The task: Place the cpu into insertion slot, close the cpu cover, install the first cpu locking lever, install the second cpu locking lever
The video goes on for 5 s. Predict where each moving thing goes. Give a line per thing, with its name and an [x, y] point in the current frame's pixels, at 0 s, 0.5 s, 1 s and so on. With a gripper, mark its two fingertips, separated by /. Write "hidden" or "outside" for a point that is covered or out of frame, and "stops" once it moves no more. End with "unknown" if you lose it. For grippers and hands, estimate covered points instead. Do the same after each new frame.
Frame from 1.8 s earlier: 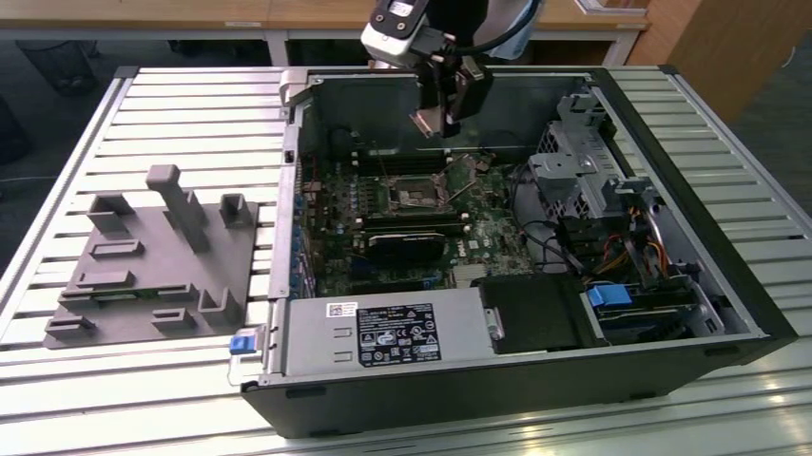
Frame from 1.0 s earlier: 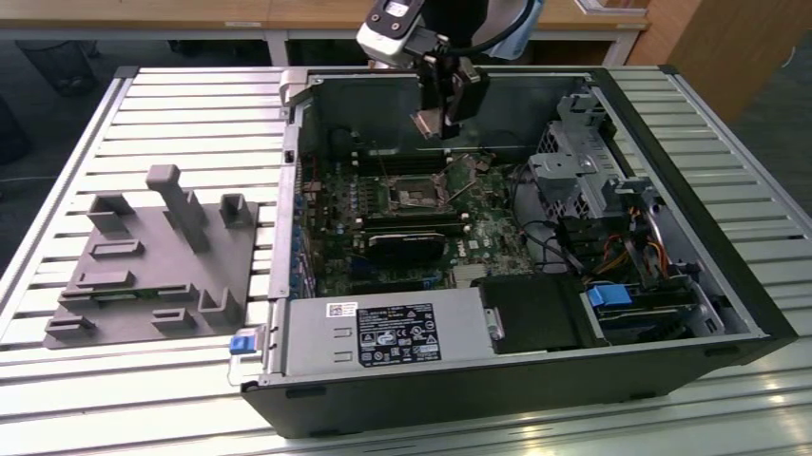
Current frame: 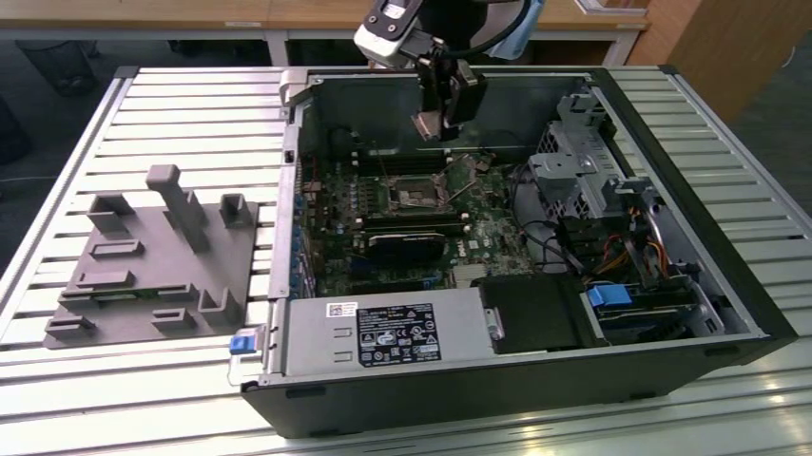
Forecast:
silver cpu chip: [434, 124] [434, 125] [434, 126] [434, 128] [433, 131] [432, 134] [432, 137] [431, 140] [431, 141] stops
gripper: [445, 154]/[431, 129] [445, 155]/[431, 130] [444, 156]/[431, 131] [443, 158]/[430, 133] [443, 159]/[430, 134] [442, 162]/[431, 136] [440, 169]/[432, 143] [440, 171]/[431, 146] stops

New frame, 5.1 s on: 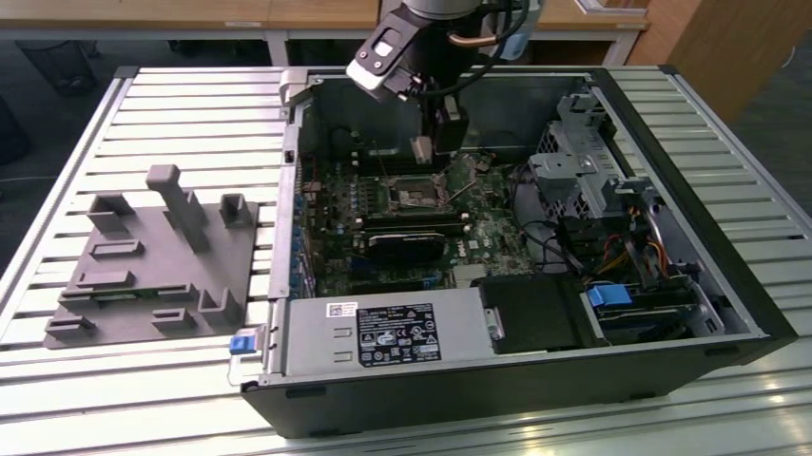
silver cpu chip: [430, 148] [429, 152] [429, 155] [429, 158] [428, 159] [426, 161] [425, 164] [423, 168] [421, 171] stops
gripper: [438, 178]/[430, 153] [438, 182]/[430, 157] [437, 184]/[429, 159] [436, 187]/[429, 162] [435, 188]/[428, 163] [433, 189]/[427, 164] [432, 192]/[426, 167] [429, 196]/[423, 171] [426, 199]/[421, 175] stops

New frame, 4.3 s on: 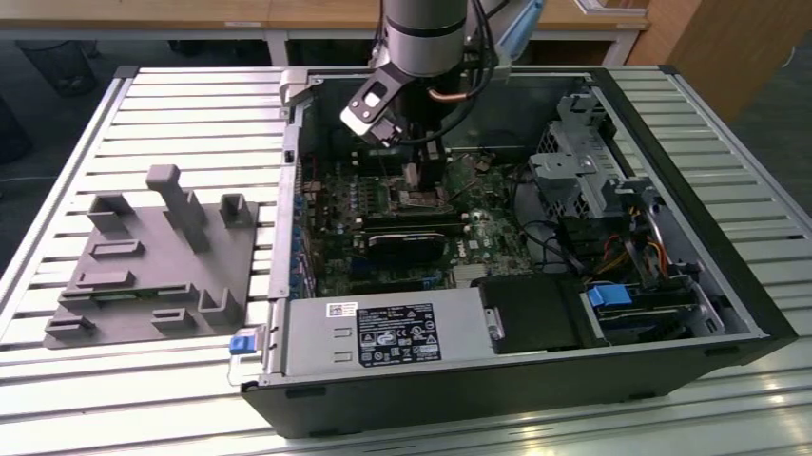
silver cpu chip: [420, 174] [420, 174] [420, 175] [420, 176] [420, 178] [420, 181] [419, 184] stops

